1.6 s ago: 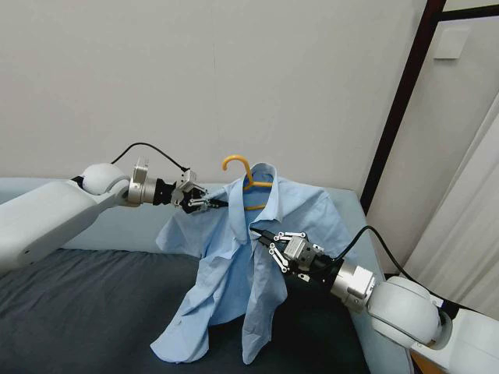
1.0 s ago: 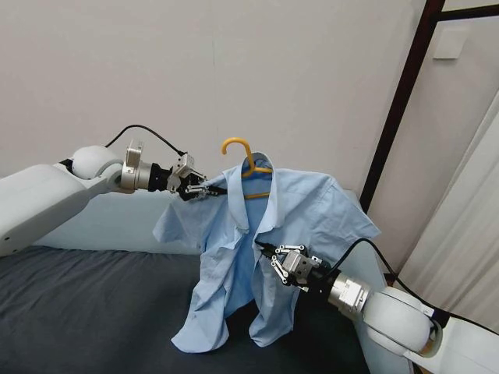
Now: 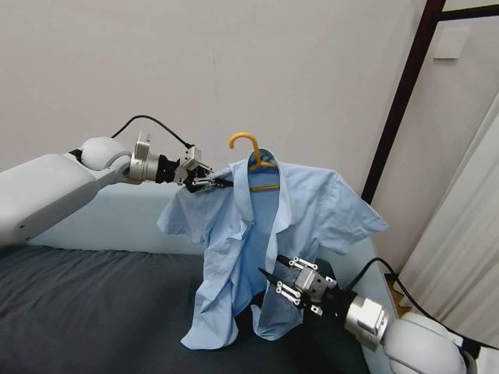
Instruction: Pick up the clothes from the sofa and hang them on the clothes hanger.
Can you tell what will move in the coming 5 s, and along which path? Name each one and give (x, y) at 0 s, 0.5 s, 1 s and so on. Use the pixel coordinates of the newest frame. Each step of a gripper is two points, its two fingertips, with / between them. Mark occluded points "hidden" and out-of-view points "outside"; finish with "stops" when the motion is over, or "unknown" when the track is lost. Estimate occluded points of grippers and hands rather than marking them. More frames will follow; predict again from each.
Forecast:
light blue shirt: (262, 238) (262, 248) (261, 259) (270, 269) (284, 279) (288, 284) (288, 285) (285, 283) (282, 278) (278, 273) (277, 273)
orange plastic hanger: (258, 169) (260, 187) (261, 205) (270, 219) (284, 231) (287, 235) (285, 234) (283, 230) (281, 223) (278, 217) (274, 217)
robot's left gripper: (231, 182)/(231, 183) (227, 189)/(227, 189) (225, 216)/(225, 216) (257, 230)/(256, 230) (258, 236)/(258, 237) (259, 239)/(259, 239) (259, 229)/(258, 233) (248, 210)/(243, 231) (200, 173)/(205, 202) (152, 182)/(163, 208) (160, 199)/(167, 224)
robot's right gripper: (271, 258)/(263, 271) (299, 257)/(278, 291) (323, 196)/(297, 224) (344, 225)/(324, 255) (333, 240)/(318, 260) (322, 249)/(319, 255) (317, 252)/(316, 254) (318, 248)/(317, 250) (317, 234)/(315, 236) (307, 237)/(306, 238) (306, 236)/(305, 238)

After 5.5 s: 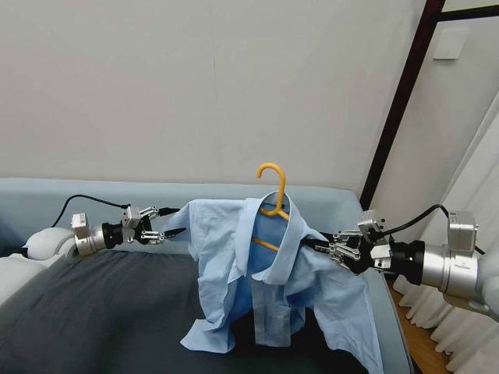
light blue shirt: (275, 273) (275, 273) (270, 274) (266, 273) (268, 268) (297, 250) (326, 238) (337, 229) (348, 244) (384, 243) (405, 237)
orange plastic hanger: (274, 217) (273, 218) (271, 223) (266, 223) (267, 212) (297, 181) (323, 151) (333, 133) (351, 148) (405, 149) (441, 143)
robot's left gripper: (177, 211)/(183, 227) (181, 221)/(182, 224) (173, 207)/(173, 207) (161, 199)/(161, 199) (171, 201)/(171, 201) (181, 197)/(190, 206) (184, 210)/(208, 227) (219, 241)/(247, 255) (206, 253)/(235, 260) (155, 290)/(189, 288) (153, 298)/(188, 293)
robot's right gripper: (306, 237)/(305, 239) (305, 239)/(304, 241) (303, 242)/(302, 245) (301, 245)/(300, 247) (299, 235)/(297, 237) (330, 197)/(328, 197) (358, 171)/(356, 171) (358, 155)/(355, 155) (368, 167)/(365, 167) (428, 164)/(424, 164) (464, 153)/(460, 153)

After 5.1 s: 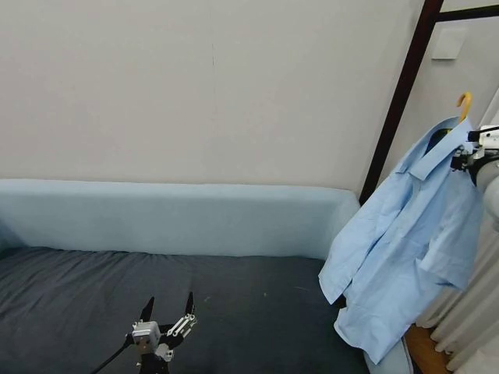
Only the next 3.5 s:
light blue shirt: (408, 236) (398, 204) (408, 164) (405, 148) (407, 140) (403, 147) (397, 148) (395, 148)
orange plastic hanger: (447, 142) (434, 108) (446, 65) (443, 44) (446, 33) (438, 48) (435, 53) (434, 54)
robot's left gripper: (154, 300)/(189, 294) (151, 304)/(186, 297) (149, 305)/(184, 297) (142, 301)/(180, 295) (134, 297)/(174, 292) (126, 295)/(166, 288) (127, 299)/(168, 292) (139, 309)/(178, 303)
robot's right gripper: (464, 147)/(460, 147) (448, 106)/(444, 107) (461, 68)/(457, 70) (452, 49)/(448, 51) (456, 35)/(453, 36) (448, 52)/(444, 52) (444, 52)/(425, 56) (435, 99)/(393, 101)

